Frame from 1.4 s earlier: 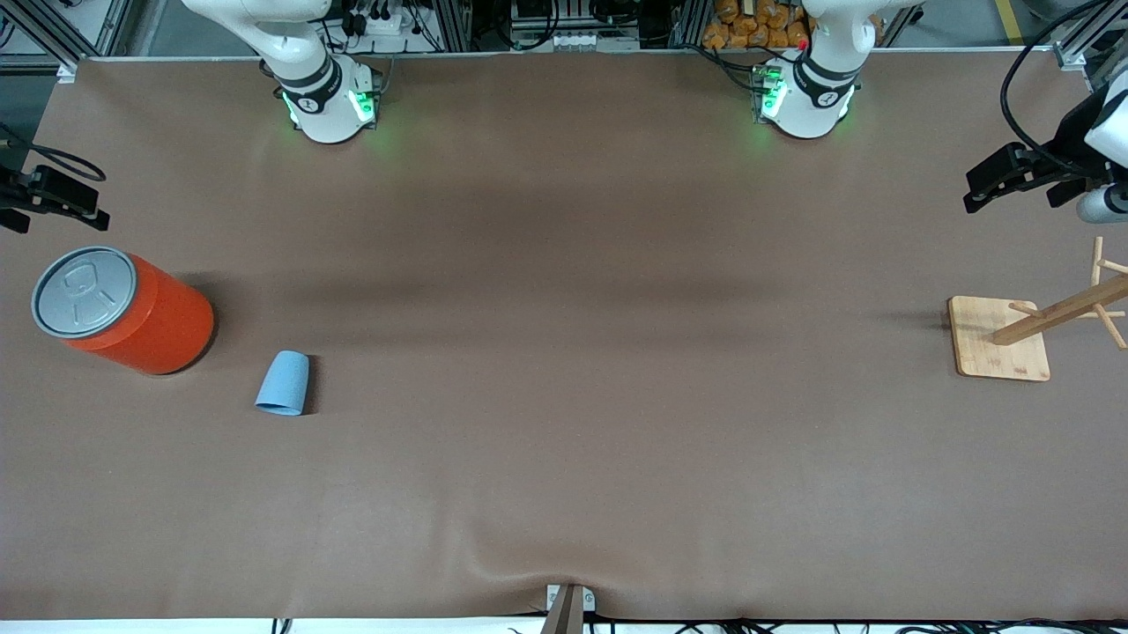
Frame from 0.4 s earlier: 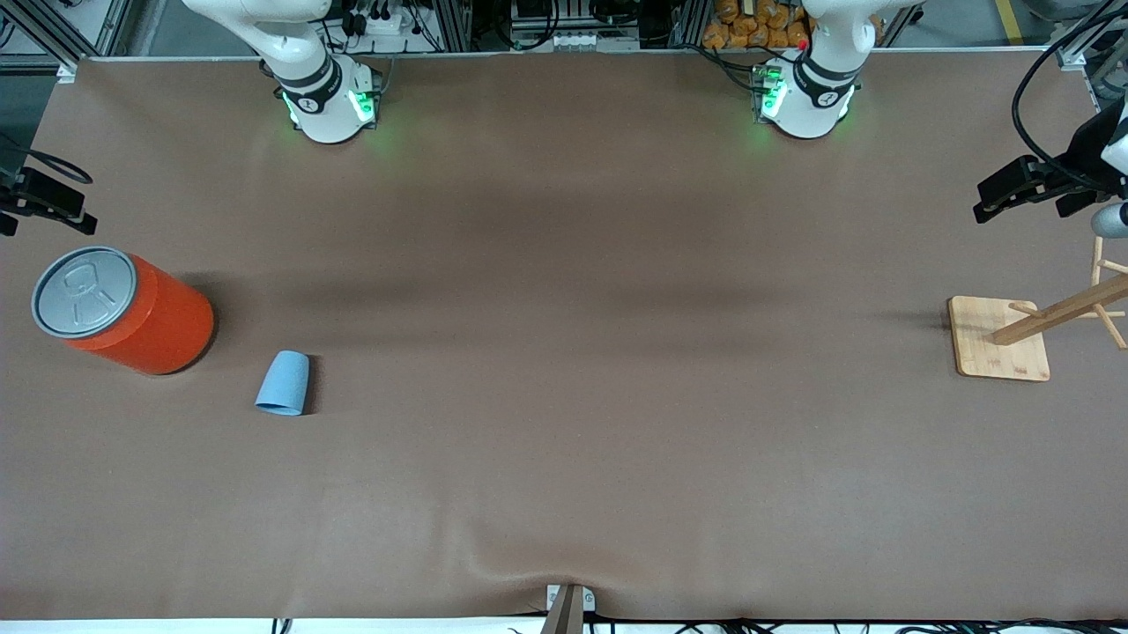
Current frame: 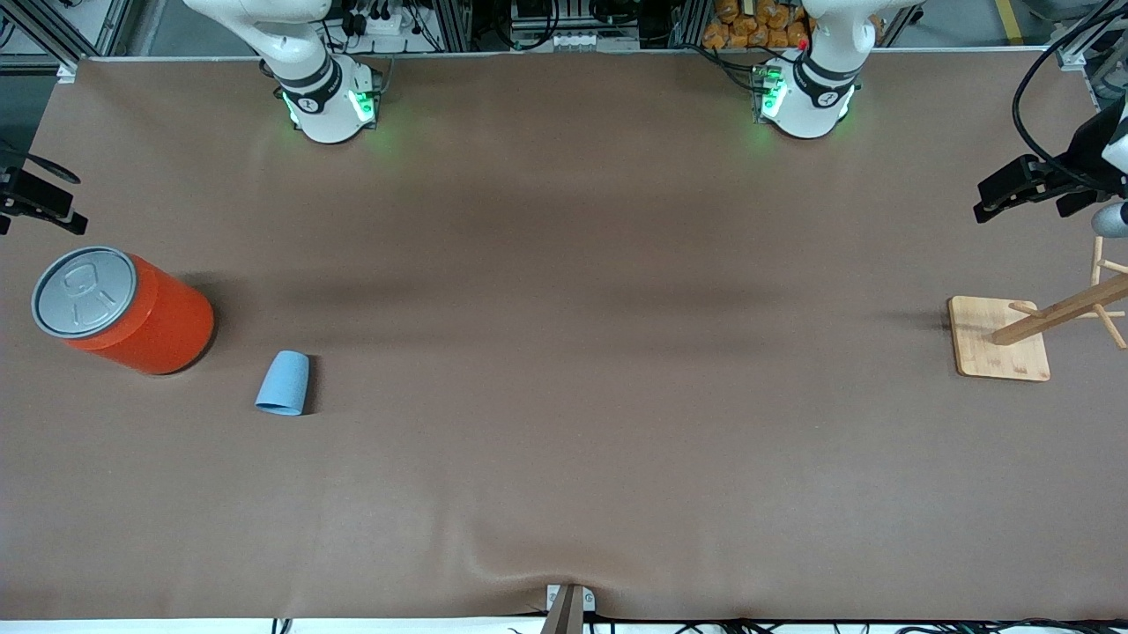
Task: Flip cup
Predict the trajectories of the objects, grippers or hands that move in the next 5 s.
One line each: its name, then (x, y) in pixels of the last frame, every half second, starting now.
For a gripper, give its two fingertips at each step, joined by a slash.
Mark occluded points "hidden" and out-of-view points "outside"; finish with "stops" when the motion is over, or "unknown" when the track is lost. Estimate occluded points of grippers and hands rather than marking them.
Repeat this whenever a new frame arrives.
light blue cup: (284, 382) (284, 382) (284, 382) (284, 382) (284, 382) (284, 382) (284, 382) (301, 380) (380, 369) (459, 358) (518, 352)
robot's right gripper: (10, 228)/(82, 228) (49, 230)/(119, 225) (138, 244)/(199, 236) (191, 354)/(244, 350) (219, 368)/(270, 363) (248, 374)/(296, 368) (261, 386)/(307, 380) (276, 385)/(313, 379) (338, 397)/(370, 369) (475, 379)/(492, 341) (527, 364)/(530, 328)

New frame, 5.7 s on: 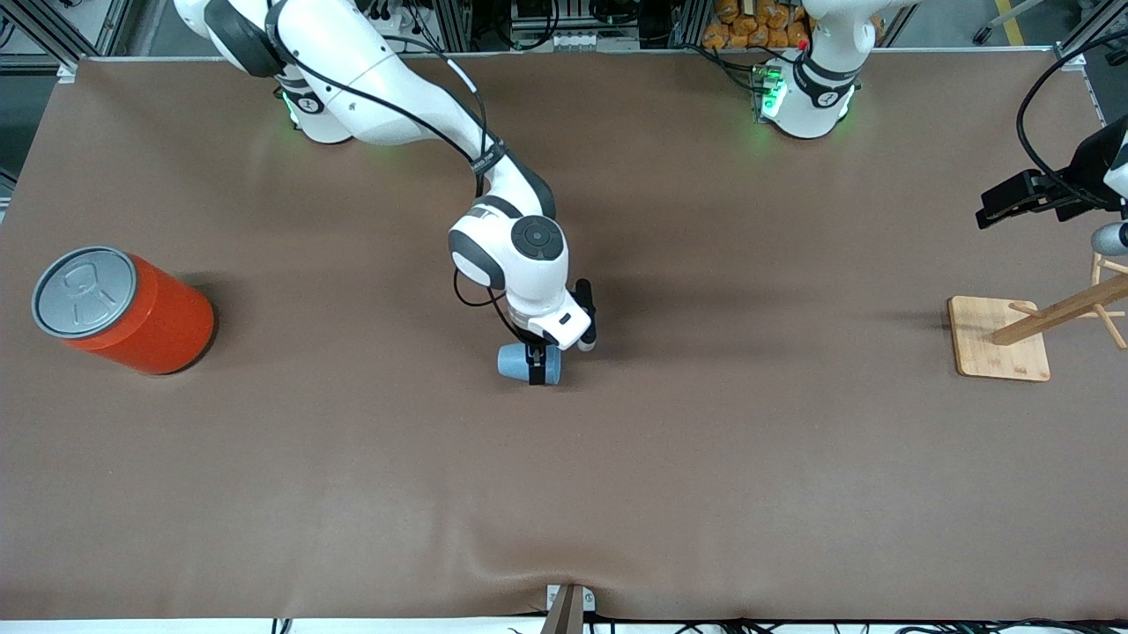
robot's left gripper: (982, 223)/(1055, 215) (982, 223)/(1055, 215) (989, 217)/(1063, 209) (995, 201)/(1071, 194) (981, 196)/(1058, 192) (961, 195)/(1038, 193) (968, 188)/(1046, 185) (985, 182)/(1065, 179) (995, 181)/(1077, 176) (967, 194)/(1044, 192) (827, 263)/(882, 266)
robot's right gripper: (535, 380)/(532, 338) (540, 347)/(544, 300) (455, 332)/(473, 278) (279, 341)/(323, 283) (151, 363)/(210, 313) (157, 361)/(219, 319) (178, 358)/(241, 324) (184, 332)/(246, 305) (161, 290)/(228, 276) (75, 269)/(147, 264) (81, 249)/(146, 255)

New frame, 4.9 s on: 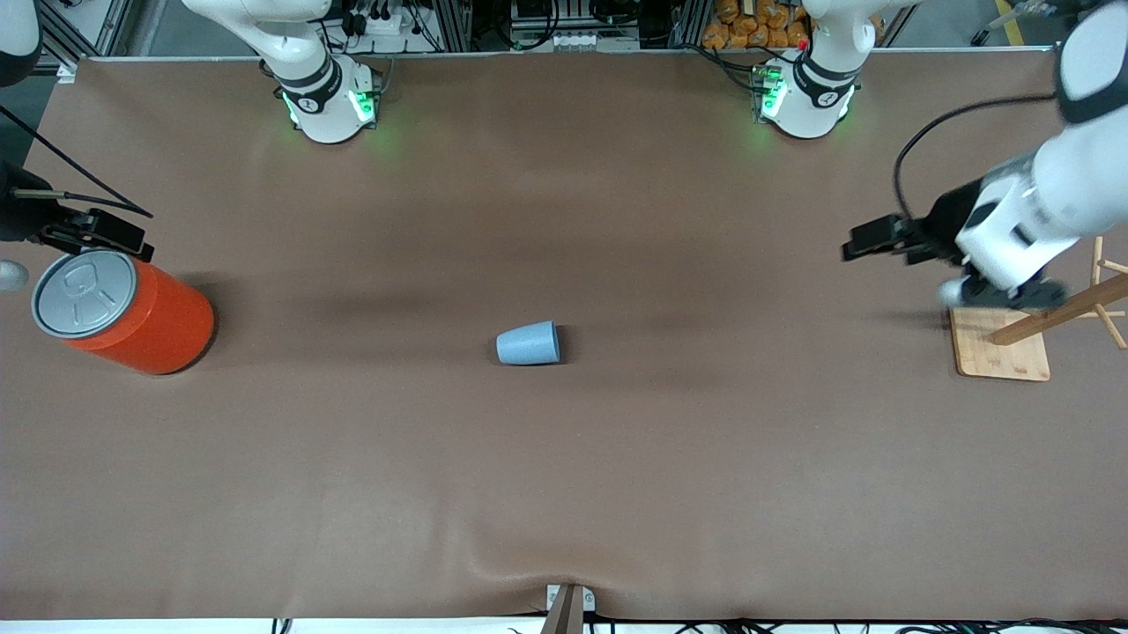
light blue cup: (529, 343) (529, 343) (529, 343) (529, 343) (529, 343) (529, 343) (535, 348) (546, 356) (581, 361) (664, 359) (766, 351)
robot's left gripper: (842, 256)/(899, 259) (717, 318)/(756, 317) (616, 371)/(646, 358) (556, 358)/(582, 342) (545, 352)/(572, 337) (535, 346)/(560, 332) (528, 340)/(537, 336) (533, 346)/(536, 344) (566, 378)/(568, 377) (657, 369)/(660, 368) (758, 353)/(762, 353)
robot's right gripper: (82, 249)/(147, 255) (44, 244)/(112, 247) (21, 203)/(89, 207) (7, 202)/(77, 207) outside/(59, 202) outside/(45, 184) outside/(54, 165) outside/(66, 134) (39, 168)/(109, 167) (52, 147)/(123, 143) (58, 200)/(125, 198)

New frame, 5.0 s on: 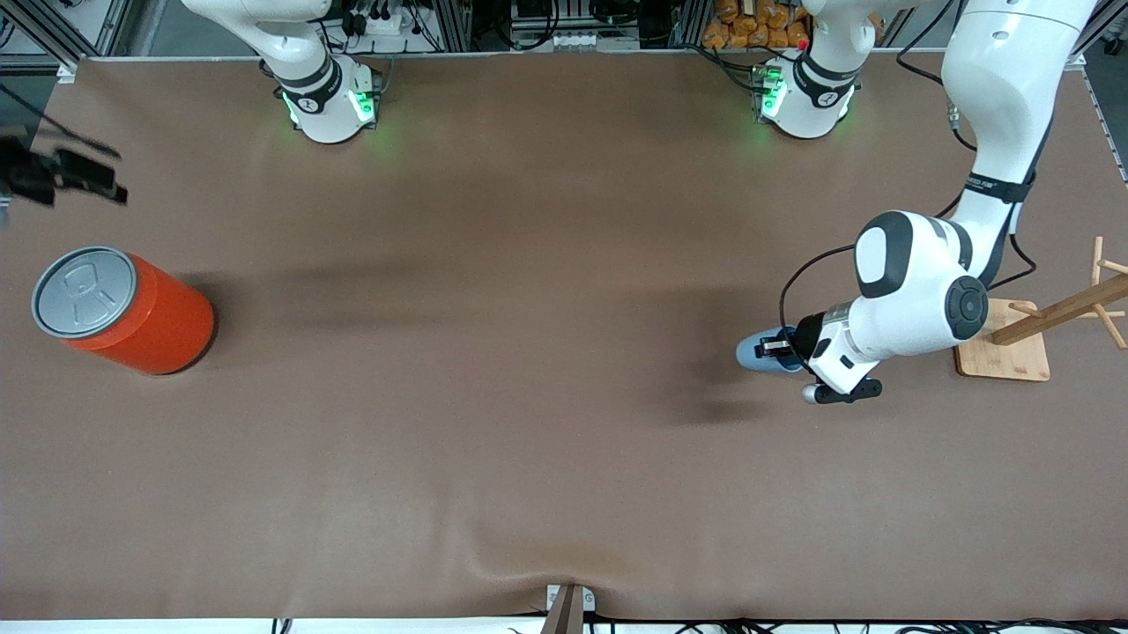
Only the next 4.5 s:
light blue cup: (769, 350) (811, 349) hidden hidden (835, 345) stops
robot's left gripper: (759, 353)/(763, 352) (795, 349)/(800, 349) (815, 350)/(820, 350) (805, 353)/(835, 353) (832, 327)/(893, 322) (866, 283)/(937, 275) (907, 240)/(986, 226) (967, 231)/(1043, 218) (963, 222)/(1039, 210) (957, 184)/(1032, 172)
robot's right gripper: (59, 203)/(126, 202) (92, 249)/(158, 243) (45, 234)/(113, 234) (58, 223)/(128, 221) (49, 220)/(124, 219) (37, 218)/(110, 218) stops

